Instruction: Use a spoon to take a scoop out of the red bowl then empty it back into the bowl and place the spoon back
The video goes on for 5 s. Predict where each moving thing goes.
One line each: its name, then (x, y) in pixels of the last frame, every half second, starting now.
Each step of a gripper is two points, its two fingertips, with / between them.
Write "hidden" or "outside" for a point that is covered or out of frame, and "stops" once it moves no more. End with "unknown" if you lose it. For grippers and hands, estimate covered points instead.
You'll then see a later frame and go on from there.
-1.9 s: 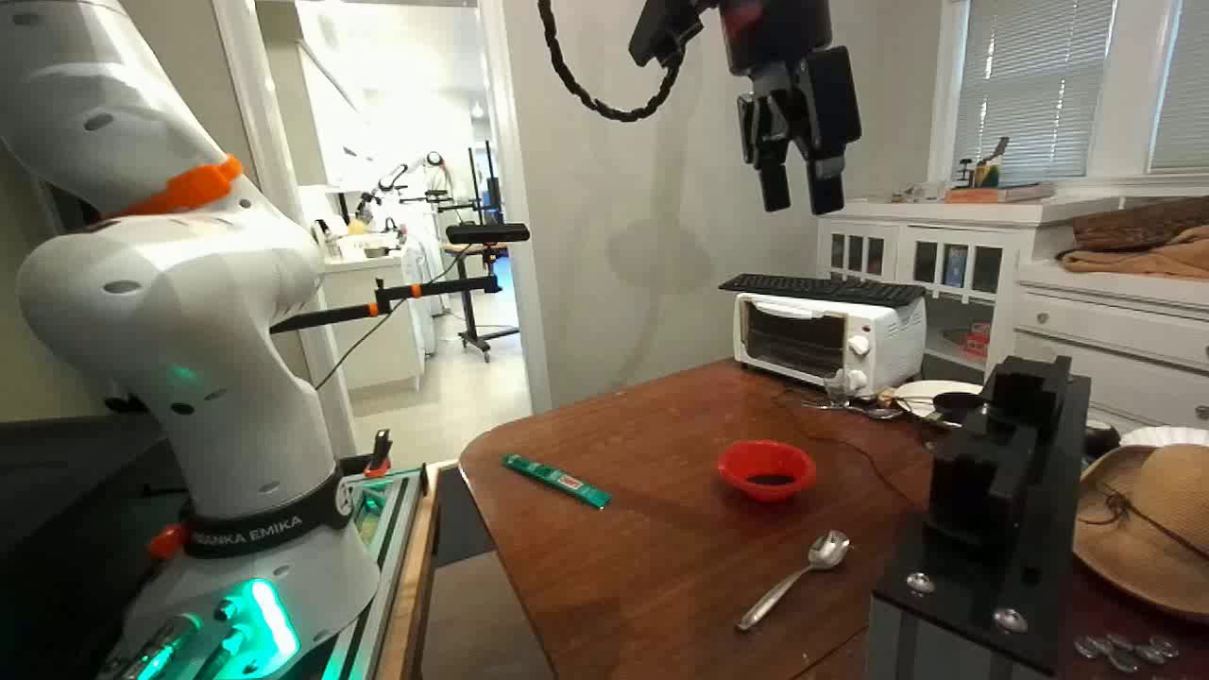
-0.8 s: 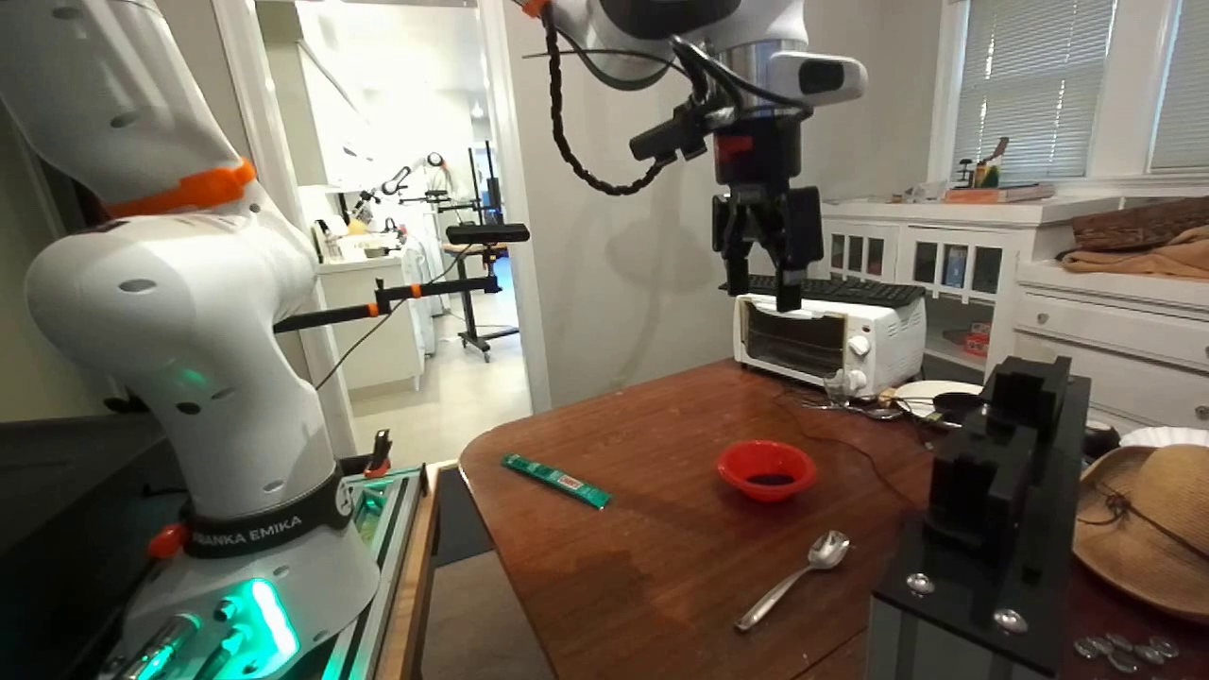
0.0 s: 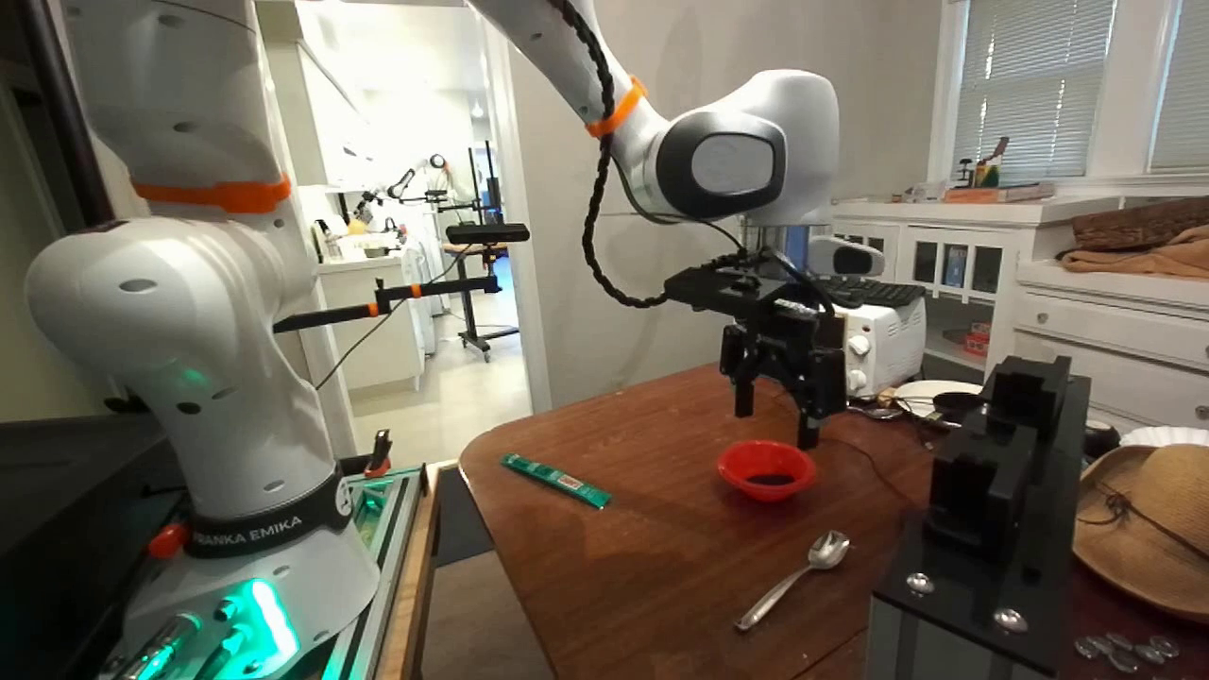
gripper: (805, 445)/(745, 417) (801, 490)/(743, 457) (799, 497)/(742, 464) (790, 517)/(733, 483) (819, 536)/(759, 506) (810, 552)/(751, 518) (811, 552)/(752, 517) (830, 536)/(768, 507) (832, 538)/(771, 508) (832, 556)/(770, 523) (827, 574)/(766, 538)

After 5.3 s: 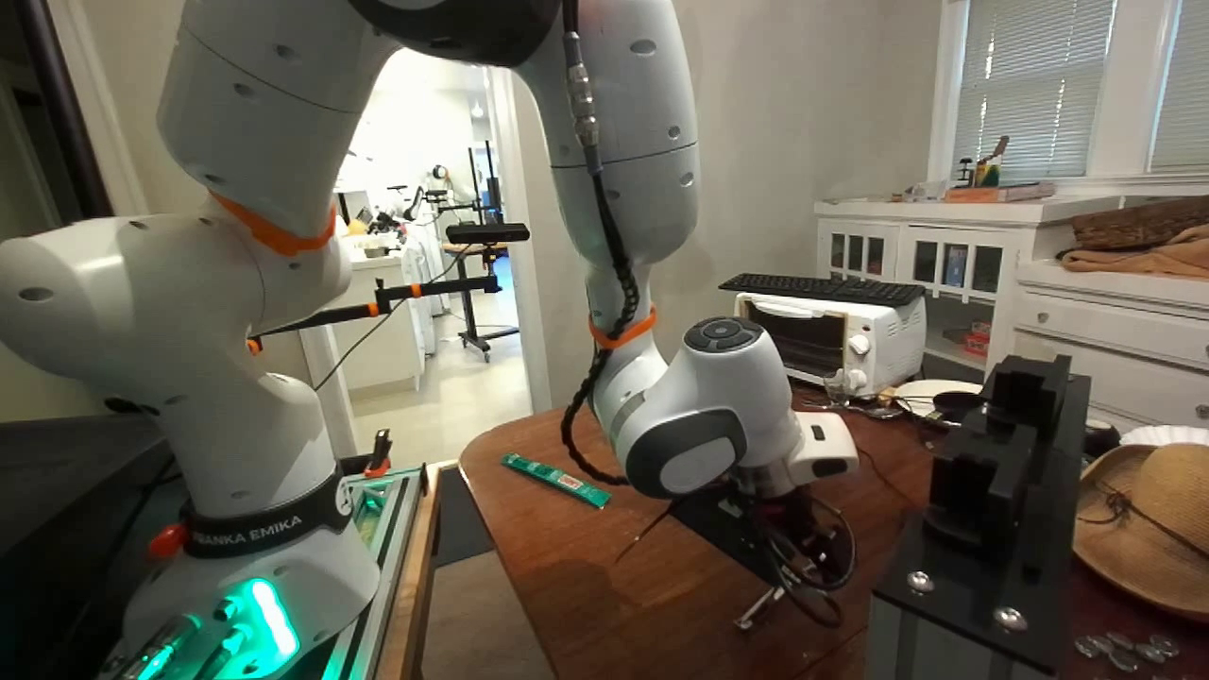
metal spoon: (797, 576) (797, 576) (797, 576) (797, 576) (797, 576) (797, 576) (797, 574) (798, 557) (799, 540) (801, 517) (785, 479)
gripper: (829, 579)/(767, 542) (826, 586)/(765, 547) (817, 583)/(771, 554) (818, 585)/(774, 558) (816, 585)/(780, 562) (807, 579)/(786, 566) (802, 577)/(793, 572) (800, 574)/(793, 569) (798, 549)/(791, 545) (803, 519)/(795, 517) (790, 477)/(782, 478)

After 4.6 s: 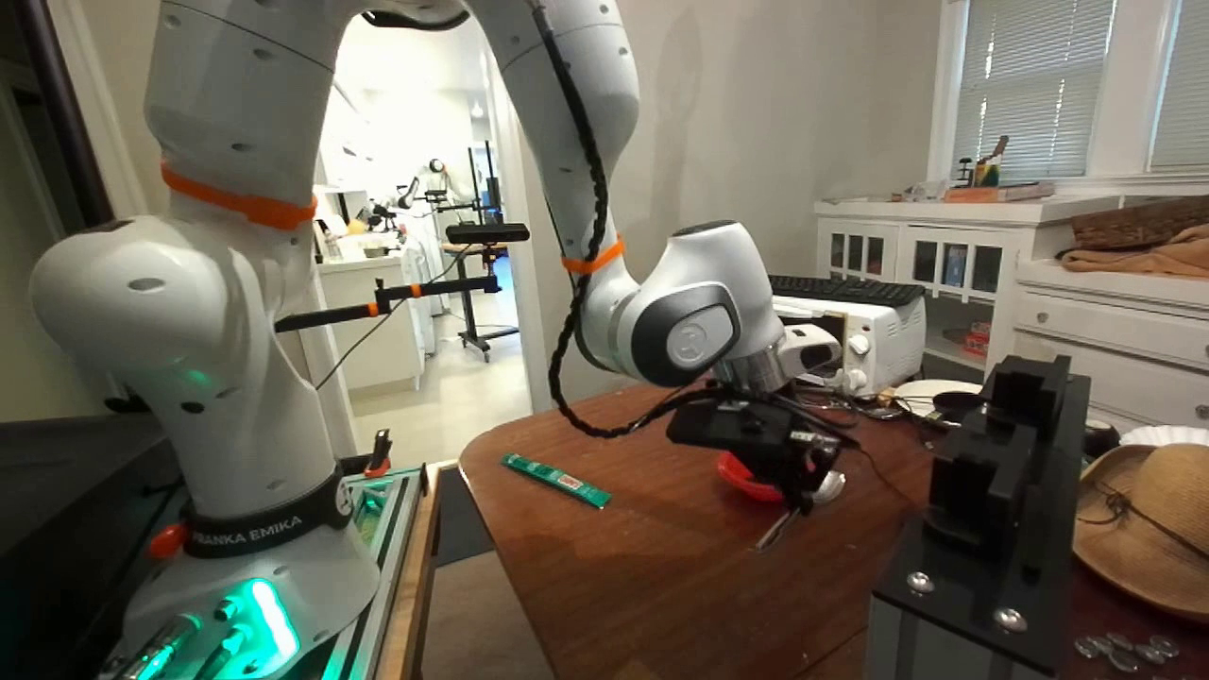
metal spoon: (803, 506) (781, 471) (761, 423) (763, 430) (765, 437) (767, 444) (772, 449) (779, 443) (786, 437) (783, 442) (780, 450)
gripper: (804, 510)/(796, 508) (782, 472)/(774, 474) (772, 439)/(765, 443) (796, 445)/(790, 449) (795, 455)/(789, 459) (783, 459)/(777, 463) (786, 456)/(780, 461) (791, 447)/(786, 452) (796, 444)/(791, 449) (790, 455)/(785, 459) (784, 460)/(780, 465)

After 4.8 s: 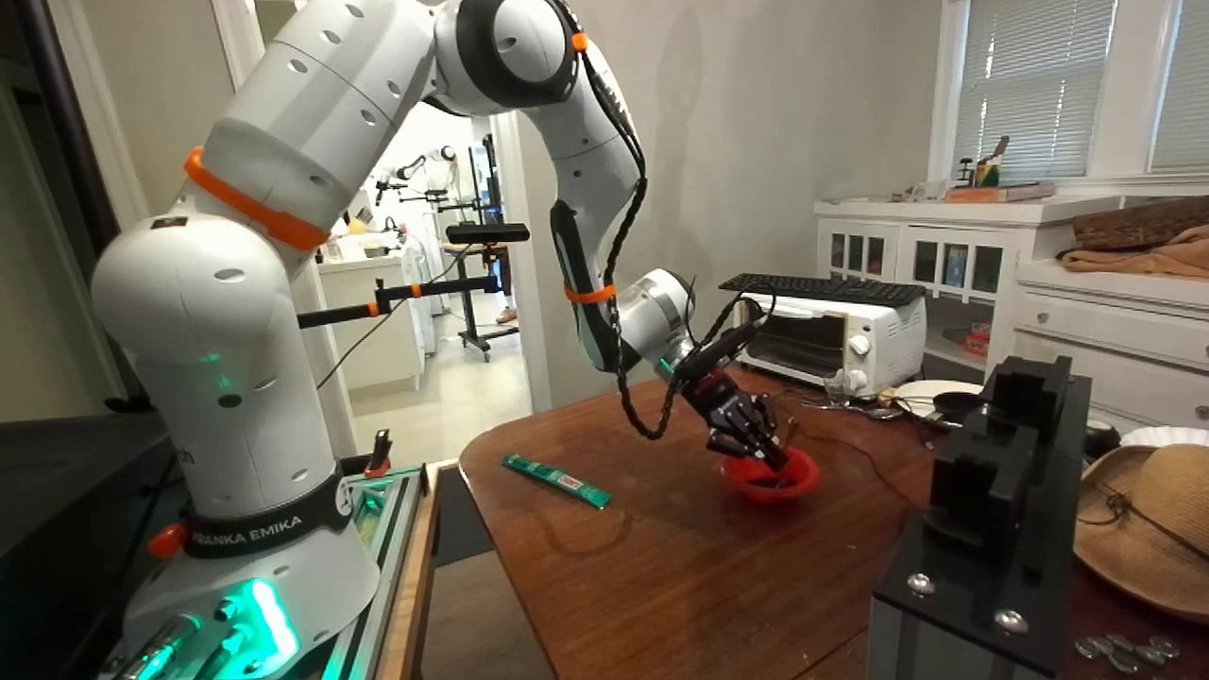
metal spoon: (780, 448) (780, 453) (780, 459) (778, 471) (774, 473) (770, 474) (762, 463) (758, 455) (758, 452) (755, 449) (746, 441)
red bowl: (771, 474) (768, 471) (766, 467) (757, 463) (753, 460) (747, 455) stops
gripper: (785, 460)/(781, 464) (785, 459)/(781, 463) (787, 464)/(783, 469) (784, 475)/(780, 479) (779, 478)/(775, 482) (773, 475)/(768, 478) (762, 459)/(758, 463) (758, 451)/(753, 455) (754, 445)/(749, 448) (758, 444)/(752, 447) (751, 436)/(745, 438)

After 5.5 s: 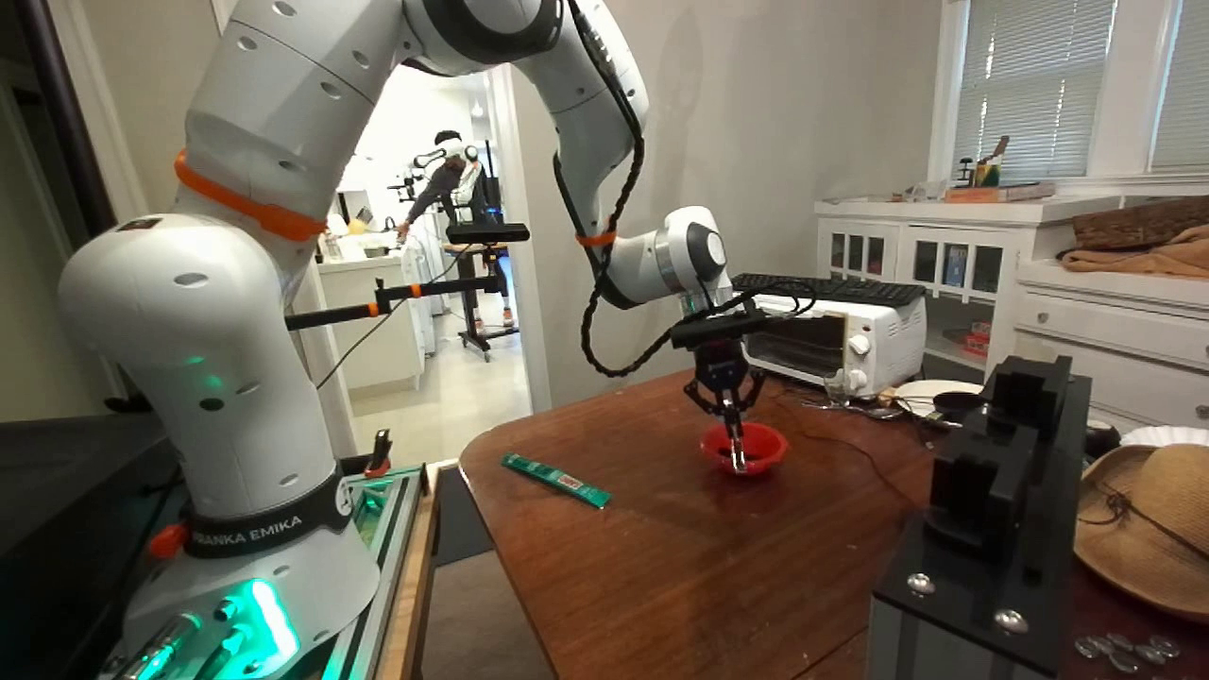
metal spoon: (735, 436) (733, 432) (732, 427) (731, 421) (733, 420) (746, 424) (754, 418) (736, 416) (739, 406) stops
gripper: (741, 434)/(735, 435) (736, 429)/(729, 430) (735, 429)/(728, 430) (740, 422)/(733, 422) (735, 425)/(728, 427) (752, 427)/(747, 431) (770, 406)/(765, 410) (745, 411)/(741, 416) (750, 398)/(747, 404) stops

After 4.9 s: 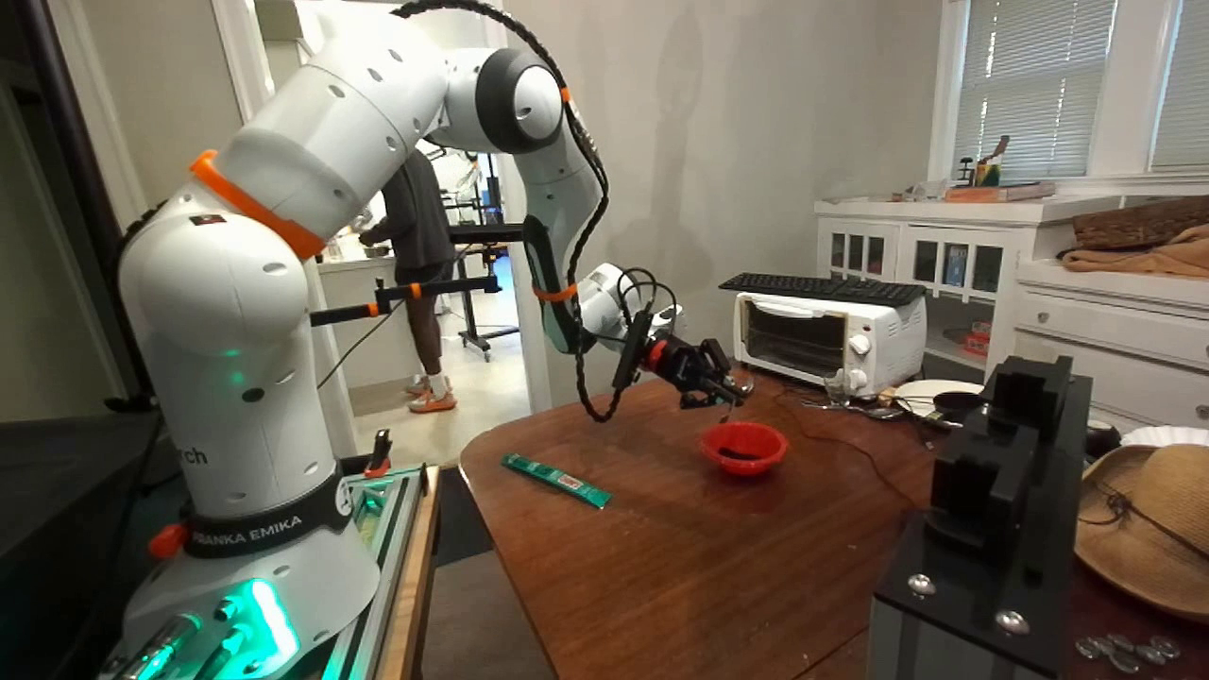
metal spoon: (735, 402) (735, 403) (735, 404) (733, 404) (741, 394) (743, 392) (741, 394) (746, 385) (736, 373) (730, 375) (727, 382)
gripper: (745, 393)/(743, 399) (744, 390)/(742, 396) (745, 391)/(743, 397) (743, 395)/(741, 401) (749, 388)/(747, 394) (749, 391)/(746, 396) (748, 394)/(745, 399) (752, 382)/(750, 389) (741, 368)/(739, 375) (726, 370)/(726, 377) (720, 379)/(720, 386)

